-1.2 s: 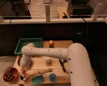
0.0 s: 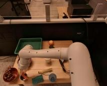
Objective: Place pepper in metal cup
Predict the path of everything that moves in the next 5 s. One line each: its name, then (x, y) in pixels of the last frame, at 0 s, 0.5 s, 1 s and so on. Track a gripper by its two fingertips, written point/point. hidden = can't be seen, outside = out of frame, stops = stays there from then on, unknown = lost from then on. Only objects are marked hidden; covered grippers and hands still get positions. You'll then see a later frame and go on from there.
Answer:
red chili pepper: (25, 76) (25, 76) (27, 73) (27, 73) stops
robot's right gripper: (25, 73)/(16, 77) (27, 72)/(14, 79) (27, 72)/(14, 79) (27, 72)/(14, 78) stops

